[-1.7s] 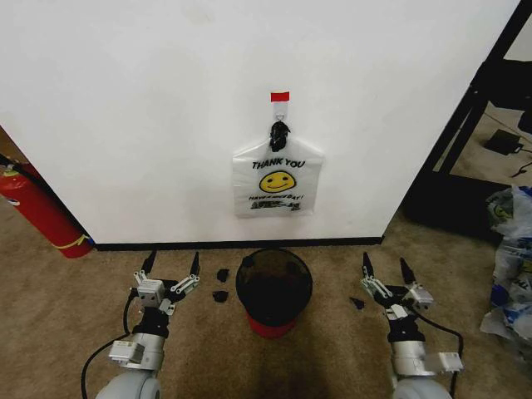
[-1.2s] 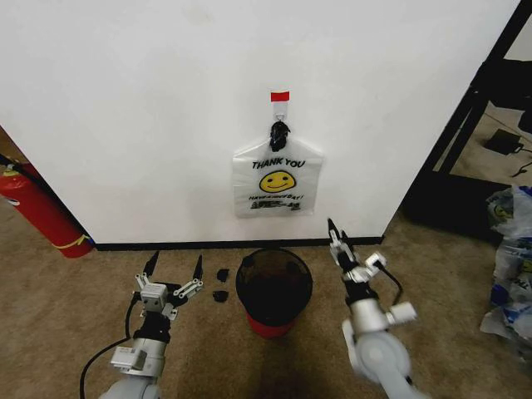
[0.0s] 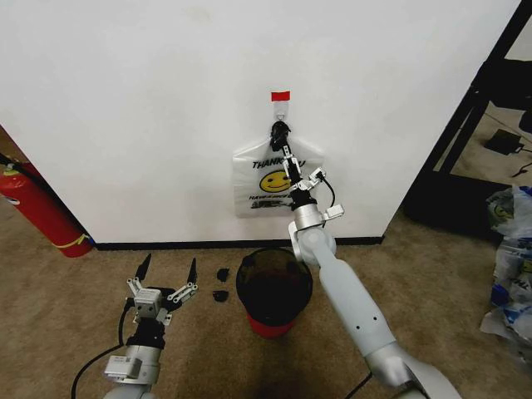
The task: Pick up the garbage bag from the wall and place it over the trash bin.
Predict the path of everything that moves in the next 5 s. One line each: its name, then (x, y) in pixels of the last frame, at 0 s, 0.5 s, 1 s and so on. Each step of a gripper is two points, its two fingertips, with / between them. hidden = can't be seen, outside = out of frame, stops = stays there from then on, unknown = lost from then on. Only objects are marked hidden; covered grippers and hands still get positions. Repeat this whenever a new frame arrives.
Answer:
translucent smiley plastic bag with blue tape: (277, 178) (277, 178) (277, 178) (277, 178) (277, 178) (278, 178) (279, 179) (283, 181) (286, 189) (287, 199) (286, 198)
robot's right gripper: (288, 148)/(285, 138) (284, 152)/(280, 144) (280, 154)/(274, 145) (278, 145)/(276, 141) (280, 145)/(280, 145) (282, 152)/(282, 152) (288, 187)/(288, 187) (299, 225)/(299, 225) (304, 253)/(304, 253) (304, 272)/(304, 272) (306, 258)/(306, 258)

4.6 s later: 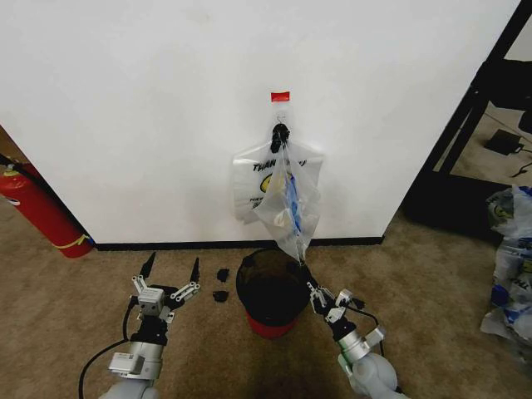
translucent smiley plastic bag with blue tape: (288, 202) (286, 196) (287, 193) (281, 190) (278, 189) (278, 189) (278, 189) (280, 185) stops
robot's left gripper: (155, 254)/(194, 258) (155, 255)/(194, 260) (155, 256)/(194, 260) (155, 256)/(193, 260) (154, 257)/(192, 260) (151, 256)/(189, 260) (148, 256)/(186, 259) (150, 249)/(188, 253) (173, 204)/(208, 223) (193, 176)/(220, 191) (218, 187)/(243, 198)
robot's right gripper: (305, 273)/(305, 273) (307, 249)/(307, 249) (315, 251)/(309, 260) (333, 192)/(316, 217) (307, 179)/(292, 204) (297, 184)/(292, 193) (290, 185)/(288, 188) (303, 187)/(303, 188) (307, 194)/(307, 194) (309, 192)/(309, 192) (310, 200)/(310, 200)

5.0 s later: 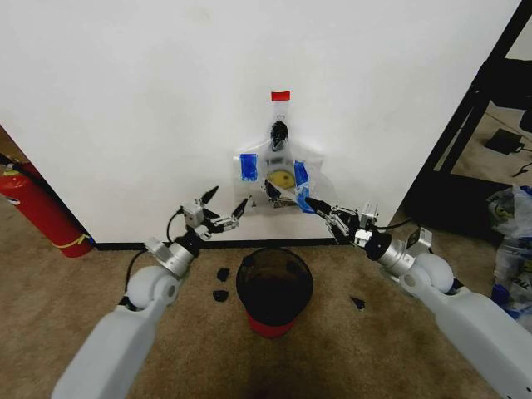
translucent smiley plastic bag with blue tape: (283, 181) (284, 187) (288, 192) (289, 194) (289, 194) (292, 194) (288, 199) (288, 196) (289, 194) stops
robot's left gripper: (218, 187)/(243, 198) (216, 194)/(241, 188) (241, 207)/(266, 199) (270, 199)/(298, 198) (261, 198)/(286, 195) (259, 205)/(271, 204) (254, 219)/(254, 219) (261, 219)/(266, 219) (248, 202)/(268, 210) (228, 179)/(259, 200) (243, 165)/(271, 188)
robot's right gripper: (310, 200)/(310, 200) (312, 218)/(311, 218) (311, 226)/(311, 226) (311, 229)/(311, 229) (312, 228)/(312, 228) (314, 226)/(314, 226) (315, 221)/(315, 222) (317, 218)/(317, 218) (317, 217)/(317, 217) (318, 218)/(318, 218) (321, 222)/(321, 222)

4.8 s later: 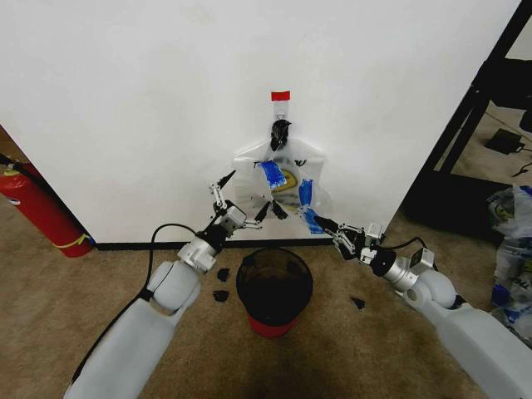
translucent smiley plastic bag with blue tape: (292, 192) (295, 195) (295, 196) (296, 197) (296, 199) (297, 199) (297, 198) (296, 199) (293, 205) (281, 225) (272, 236)
robot's left gripper: (240, 171)/(268, 196) (245, 168)/(275, 185) (256, 179)/(284, 197) (260, 181)/(287, 199) (242, 174)/(269, 190) (239, 176)/(266, 193) (256, 173)/(272, 186) (265, 177)/(267, 180) (247, 186)/(247, 186) (223, 204)/(223, 204) (206, 208)/(206, 208)
robot's right gripper: (319, 219)/(319, 219) (325, 230)/(325, 230) (329, 237)/(328, 237) (329, 236)/(329, 236) (330, 237)/(330, 237) (330, 234)/(330, 234) (331, 234)/(331, 234) (332, 234)/(332, 234) (334, 237)/(334, 237) (330, 259)/(330, 259) (327, 256)/(327, 256)

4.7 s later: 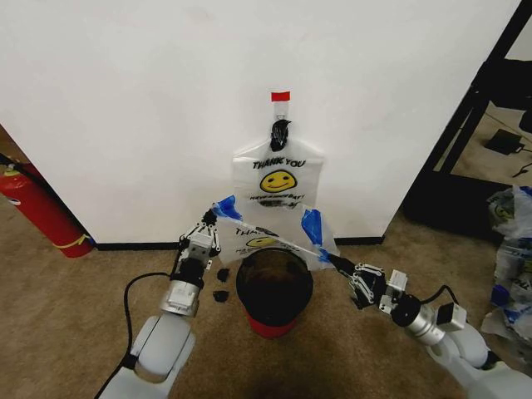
translucent smiley plastic bag with blue tape: (275, 235) (270, 236) (265, 236) (267, 247) (274, 263) (280, 267) (282, 268) (285, 269) (284, 277) (283, 292) (283, 303)
robot's left gripper: (211, 205)/(211, 205) (205, 216)/(205, 216) (201, 226)/(201, 226) (198, 227)/(198, 227) (225, 261)/(225, 261) (228, 278)/(228, 278) (235, 286)/(235, 286) (246, 260)/(246, 260) (247, 269)/(247, 269) (235, 278)/(235, 278) (238, 303)/(238, 303)
robot's right gripper: (333, 258)/(333, 258) (323, 257)/(322, 257) (321, 245)/(321, 245) (324, 246)/(323, 247) (333, 247)/(333, 247) (318, 283)/(318, 284) (322, 288)/(322, 289) (316, 281)/(316, 281) (316, 294)/(316, 294) (325, 317)/(325, 318) (336, 335)/(336, 335)

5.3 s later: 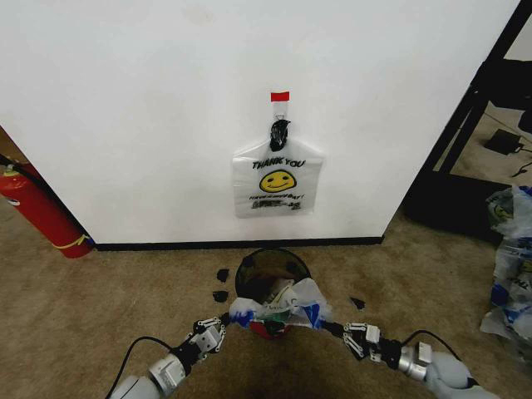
translucent smiley plastic bag with blue tape: (280, 305) (279, 300) (282, 303) (281, 308) (281, 308) (281, 308) (281, 308) (281, 308) (285, 305) (297, 283) (274, 273)
black mesh trash bin with red base: (273, 292) (274, 291) (274, 292) (274, 292) (274, 292) (274, 292) (274, 292) (274, 292) (275, 291) (275, 281) (254, 286)
robot's left gripper: (235, 311)/(235, 311) (232, 305)/(233, 306) (236, 309)/(239, 313) (210, 310)/(221, 331) (190, 240)/(215, 262) (238, 236)/(260, 251) (253, 238)/(272, 255) (255, 247)/(270, 260) (261, 255)/(266, 259) (248, 257)/(248, 257) (221, 279)/(221, 279)
robot's right gripper: (327, 329)/(327, 329) (321, 301)/(321, 301) (326, 304)/(326, 304) (362, 309)/(359, 319) (376, 246)/(357, 265) (368, 240)/(343, 262) (377, 244)/(349, 268) (377, 244)/(349, 268) (378, 245)/(350, 269) (374, 241)/(346, 267) (366, 241)/(338, 268)

